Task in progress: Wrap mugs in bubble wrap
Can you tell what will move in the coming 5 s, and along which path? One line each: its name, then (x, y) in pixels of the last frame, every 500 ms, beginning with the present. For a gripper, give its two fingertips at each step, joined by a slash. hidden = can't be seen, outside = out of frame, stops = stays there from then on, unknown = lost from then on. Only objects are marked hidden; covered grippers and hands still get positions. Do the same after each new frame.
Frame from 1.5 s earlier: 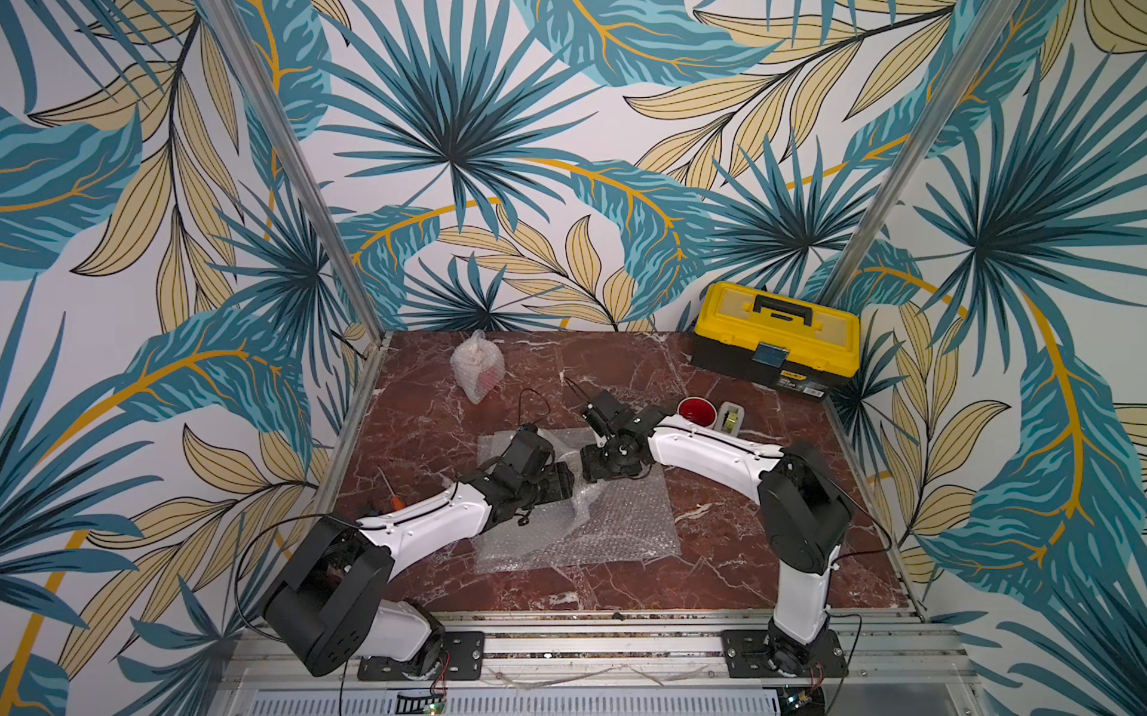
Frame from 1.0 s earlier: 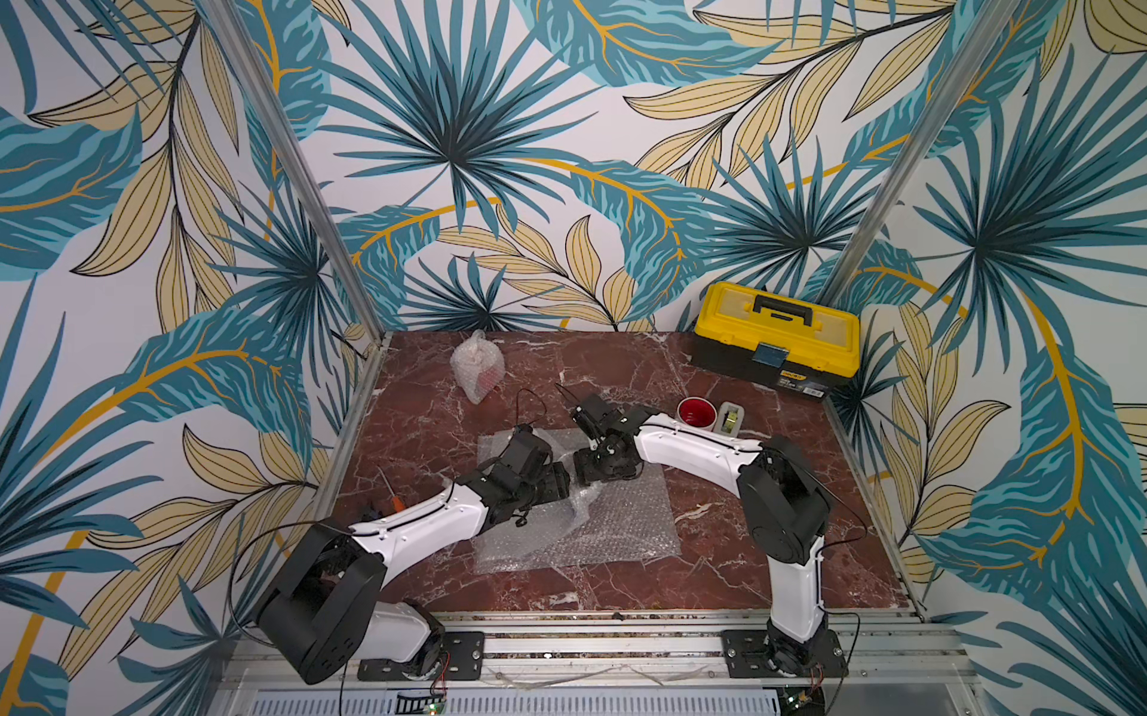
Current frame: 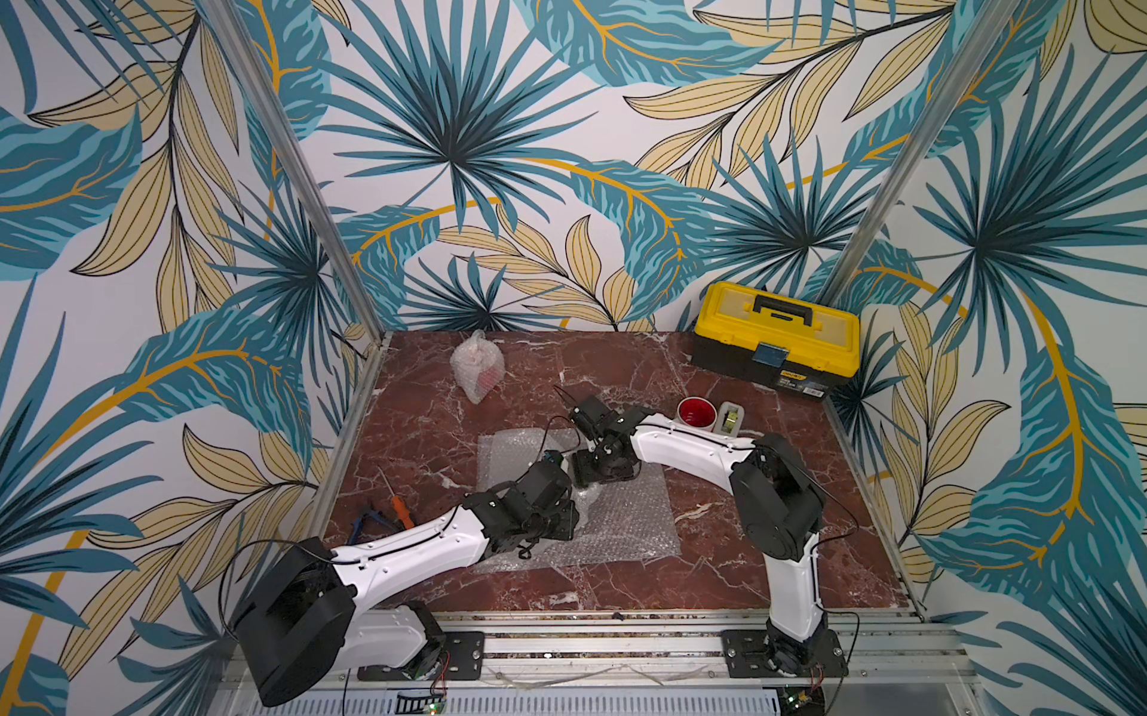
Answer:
robot's left gripper: (564, 516)/(578, 517) (554, 521)/(554, 521) (528, 536)/(547, 531) (467, 550)/(501, 531) (475, 556)/(498, 543) (489, 555)/(494, 552) (474, 561)/(497, 550) (480, 555)/(499, 547) (485, 545)/(500, 539) (486, 537)/(503, 531) (495, 525)/(508, 520)

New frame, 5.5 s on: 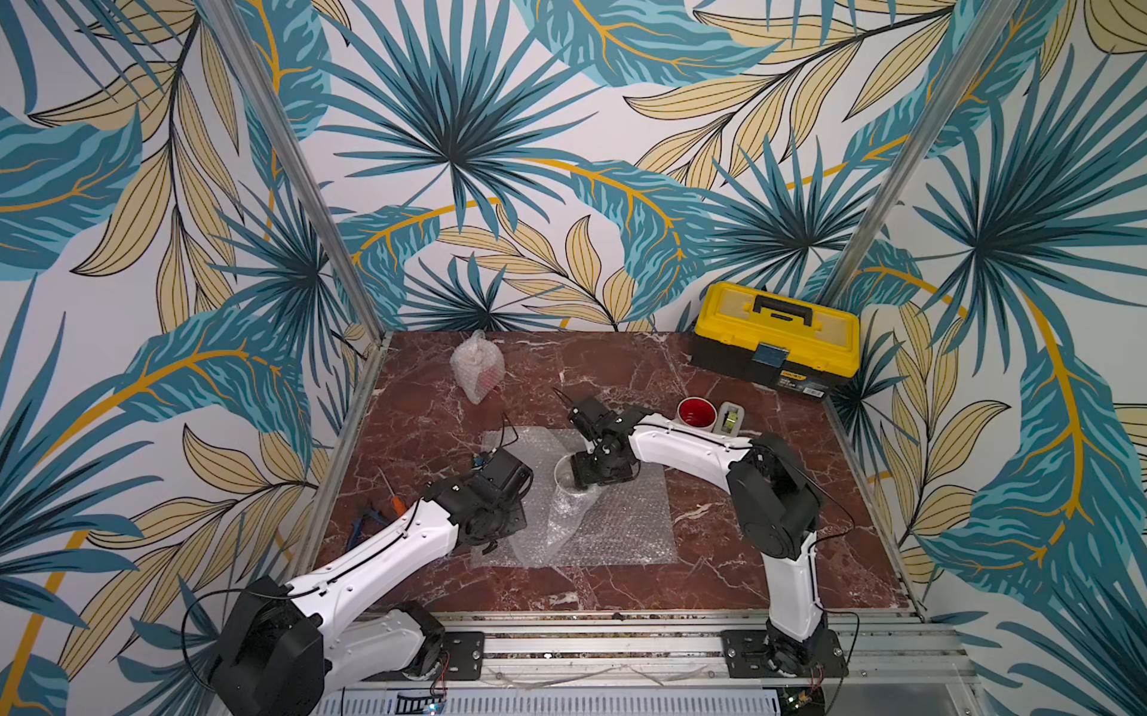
robot's left gripper: (505, 522)/(508, 521) (532, 503)/(533, 503) (563, 492)/(563, 492) (565, 471)/(566, 471) (563, 456)/(564, 456) (566, 455)/(566, 454) (572, 451)/(573, 450) (573, 451)/(573, 451) (569, 452)/(572, 450) (546, 442)/(565, 432) (549, 470)/(561, 465)

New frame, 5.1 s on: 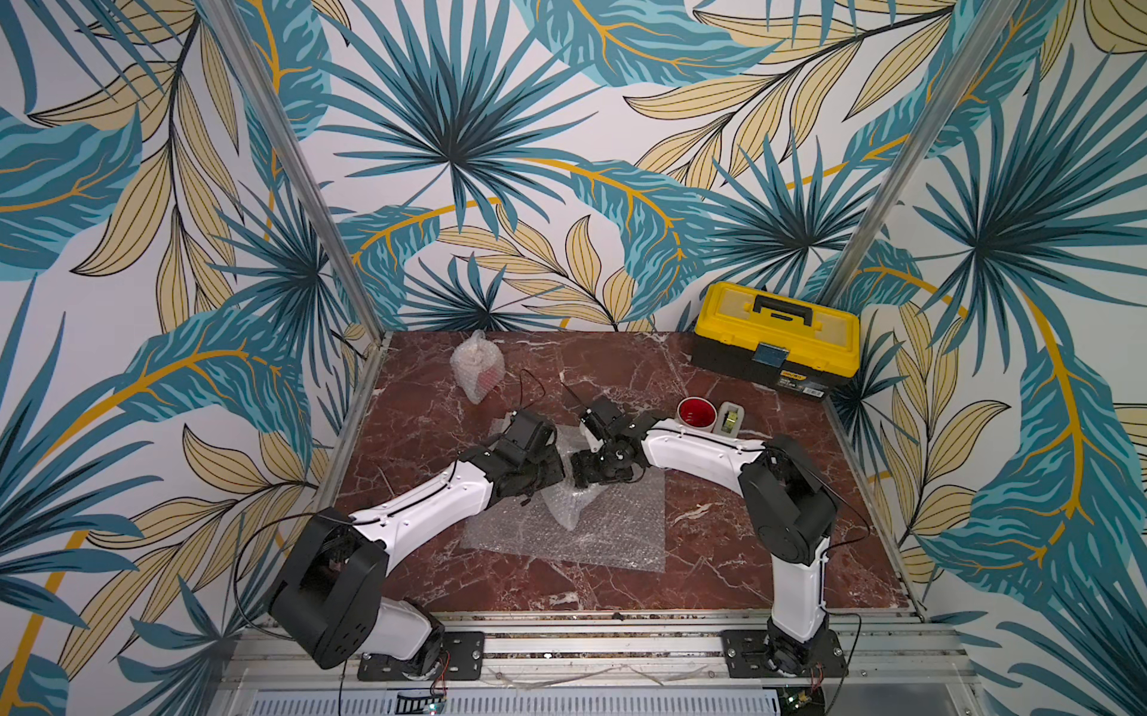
robot's left gripper: (550, 473)/(562, 468) (553, 479)/(564, 475) (555, 479)/(565, 475) (537, 477)/(560, 468) (536, 489)/(559, 480) (538, 491)/(562, 482) (541, 490)/(566, 481) (543, 490)/(567, 481) (534, 467)/(562, 457) (505, 456)/(525, 443) (511, 445)/(526, 433)

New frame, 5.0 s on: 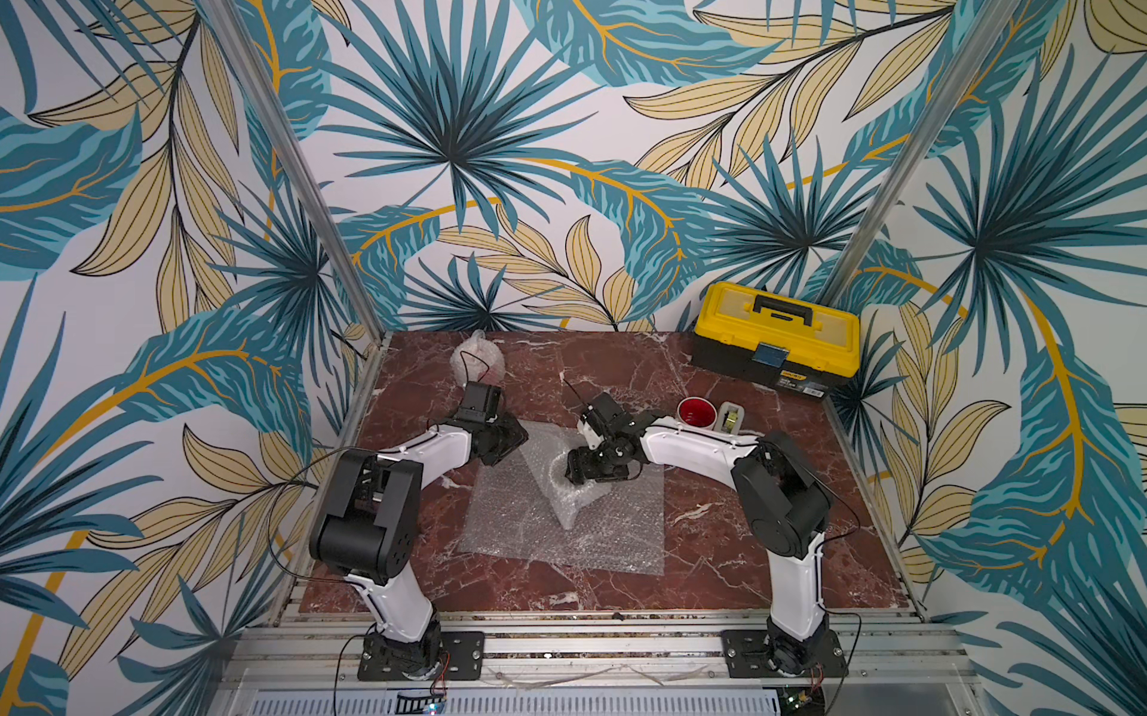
robot's left gripper: (511, 445)/(526, 433) (514, 437)/(525, 429) (521, 429)/(521, 429) (536, 422)/(537, 421) (559, 449)/(559, 449) (566, 460)/(566, 460) (568, 465)/(575, 462) (569, 466)/(576, 464) (571, 469)/(577, 467) (558, 460)/(570, 457) (530, 474)/(557, 464)
robot's right gripper: (567, 479)/(595, 477) (567, 480)/(595, 477) (567, 480)/(595, 478) (566, 480)/(595, 478) (565, 481)/(593, 479) (572, 464)/(600, 463) (583, 436)/(613, 438) (569, 446)/(598, 448) (575, 463)/(604, 465) stops

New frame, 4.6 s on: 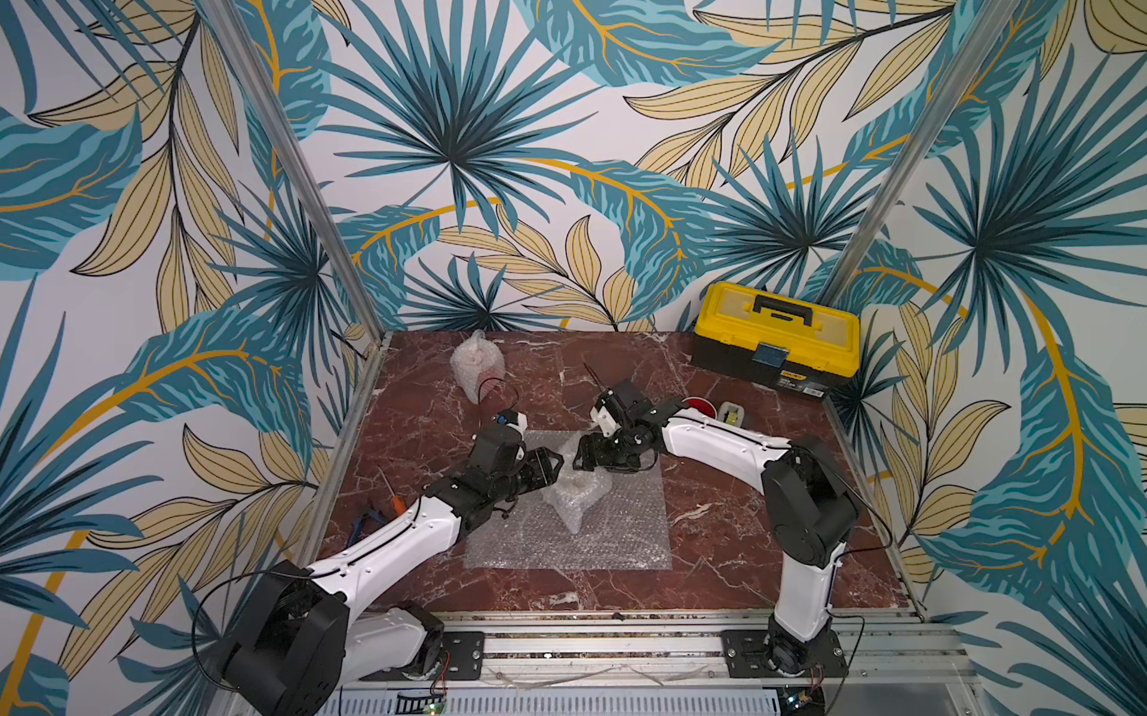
robot's right gripper: (575, 466)/(604, 468) (574, 472)/(603, 471) (573, 472)/(603, 471) (576, 464)/(606, 463) (574, 470)/(604, 468) (574, 473)/(603, 471) (584, 468)/(615, 467) (699, 431)/(723, 444) (731, 421)/(741, 432) (725, 425)/(733, 435) (723, 427)/(729, 437)

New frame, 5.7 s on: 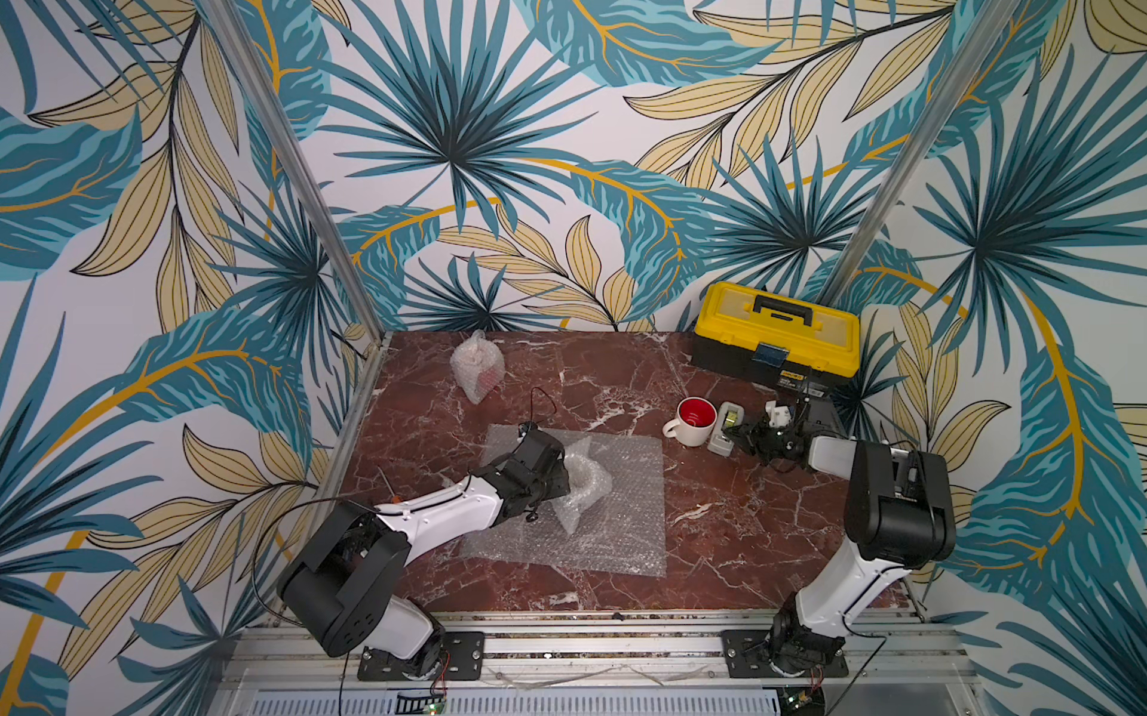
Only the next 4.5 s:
robot's right gripper: (725, 431)/(725, 431) (725, 430)/(725, 430) (722, 428)/(722, 429) (720, 448)/(720, 449) (709, 467)/(710, 468) (716, 486)/(716, 486) (722, 489)/(723, 489) (726, 503)/(727, 504) (678, 446)/(679, 447) (603, 437)/(604, 438)

